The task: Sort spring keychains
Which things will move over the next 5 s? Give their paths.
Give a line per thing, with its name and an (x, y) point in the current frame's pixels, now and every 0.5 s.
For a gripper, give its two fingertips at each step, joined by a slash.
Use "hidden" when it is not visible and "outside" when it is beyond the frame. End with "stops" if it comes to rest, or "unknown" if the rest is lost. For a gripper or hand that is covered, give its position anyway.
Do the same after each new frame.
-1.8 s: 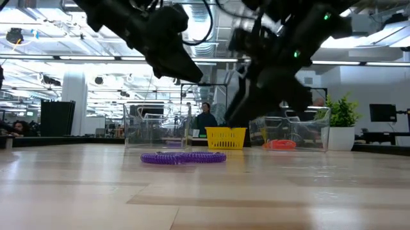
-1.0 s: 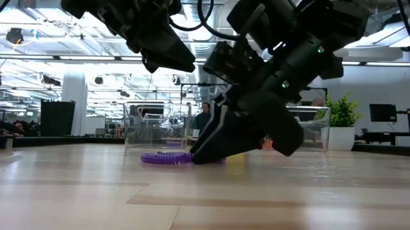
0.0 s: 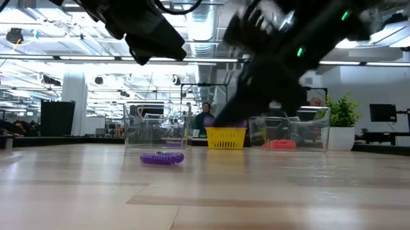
purple spring keychain: (225, 123) (235, 25) hidden hidden (244, 1) (244, 1) (245, 1) (244, 1) (240, 2) (235, 3) (234, 2)
robot's left gripper: (184, 55)/(182, 46) (189, 59)/(188, 50) (220, 42)/(219, 33) (219, 12)/(213, 1) outside outside outside outside outside outside outside
robot's right gripper: (216, 130)/(217, 129) (222, 19)/(222, 20) outside outside outside outside outside outside outside outside outside

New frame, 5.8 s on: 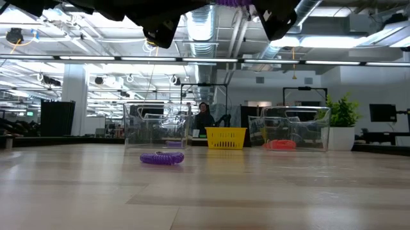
purple spring keychain: (232, 1) (225, 44) (225, 91) (213, 93) (187, 69) (169, 96) (171, 112) (173, 128) (174, 141) stops
robot's left gripper: outside (221, 63)/(220, 60) (223, 97)/(223, 97) (210, 101)/(210, 102) (185, 71)/(186, 72) (167, 97)/(168, 97) (167, 112)/(168, 112) (168, 117)/(170, 116) (169, 110)/(171, 109) (180, 97)/(181, 96) (187, 87)/(187, 84)
robot's right gripper: outside outside (252, 17)/(246, 19) (247, 72)/(244, 69) (246, 86)/(244, 82) (245, 92)/(245, 88) (245, 93)/(244, 91) (246, 96)/(246, 93) (244, 100)/(244, 98) (227, 117)/(226, 113) (219, 98)/(214, 97)

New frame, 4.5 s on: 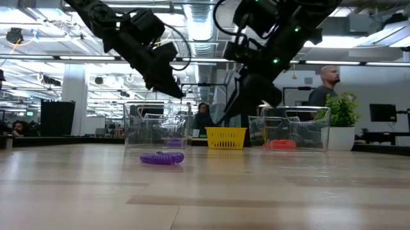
purple spring keychain: (162, 158) (162, 158) (162, 158) (162, 158) (162, 158) (162, 158) (162, 158) (161, 156) (159, 151) (167, 121) (184, 49)
robot's left gripper: (180, 97)/(181, 96) (187, 87)/(187, 84) (156, 84)/(152, 78) (132, 98)/(128, 92) (125, 90)/(120, 83) (128, 88)/(122, 80) (130, 87)/(125, 80) (147, 91)/(144, 86) (147, 90)/(145, 85) (147, 90)/(145, 85) (163, 84)/(162, 80)
robot's right gripper: (227, 117)/(226, 113) (219, 98)/(214, 97) (197, 82)/(189, 84) (177, 99)/(171, 101) (173, 104)/(168, 106) (167, 119)/(165, 119) (168, 120)/(165, 121) (166, 145)/(165, 143) (162, 177)/(163, 174) (174, 156)/(174, 155) (183, 41)/(182, 43)

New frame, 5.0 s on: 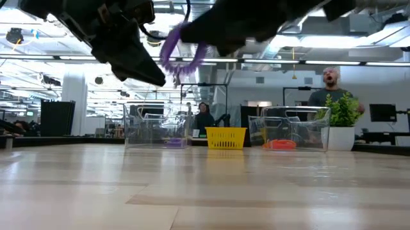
purple spring keychain: (184, 49) (185, 51) (186, 53) (187, 59) (188, 82) (197, 104) (194, 102) (190, 98) (191, 99) (184, 91) (173, 78)
robot's left gripper: (163, 84)/(162, 80) (165, 67)/(163, 62) (180, 76)/(175, 70) (184, 72)/(175, 66) (196, 86)/(191, 85) (191, 104)/(188, 103) (189, 104)/(185, 102) (191, 102)/(188, 100) (189, 102)/(189, 102) stops
robot's right gripper: (183, 41)/(182, 43) (187, 21)/(186, 24) (186, 34)/(185, 35) (184, 50)/(184, 51) (185, 77)/(184, 77) (194, 100)/(194, 99) (192, 97)/(192, 96) (190, 92)/(189, 92) (190, 93)/(190, 93) (198, 102)/(197, 100) (219, 91)/(217, 87)

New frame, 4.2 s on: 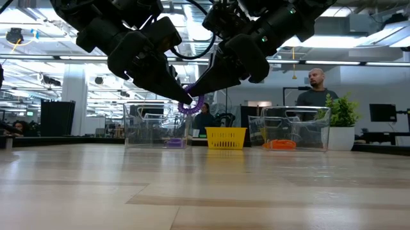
purple spring keychain: (191, 99) (180, 86) (168, 72) (157, 59) (159, 77) (162, 95) (163, 104) (165, 128) (165, 144) stops
robot's left gripper: (190, 102)/(189, 102) (190, 103)/(189, 103) (193, 76)/(194, 76) (156, 62)/(157, 62) (160, 83)/(161, 82) (164, 99)/(166, 98) (162, 107)/(163, 106) (162, 107)/(165, 106) (166, 101)/(170, 98) (171, 59)/(173, 54) (171, 31)/(168, 24)
robot's right gripper: (191, 94)/(191, 94) (201, 100)/(200, 95) (230, 93)/(227, 89) (252, 108)/(249, 104) (266, 105)/(262, 102) (268, 104)/(265, 101) (269, 105)/(265, 101) (269, 105)/(265, 101) (267, 103)/(264, 98) (284, 31)/(281, 30) outside/(325, 2)

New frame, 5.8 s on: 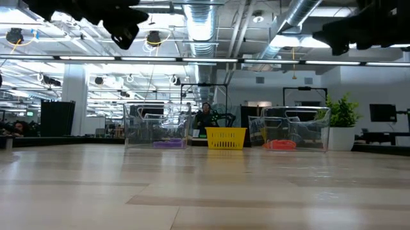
robot's left gripper: (148, 17)/(140, 5) outside (123, 16)/(115, 6) (109, 32)/(106, 25) (114, 36)/(111, 31) (117, 54)/(117, 50) (120, 68)/(120, 64) (116, 59)/(110, 52) (116, 58)/(111, 51) (113, 55)/(107, 48) (97, 41)/(85, 31)
robot's right gripper: (321, 29)/(312, 35) (326, 45)/(319, 51) (331, 51)/(322, 58) (336, 41)/(325, 49) stops

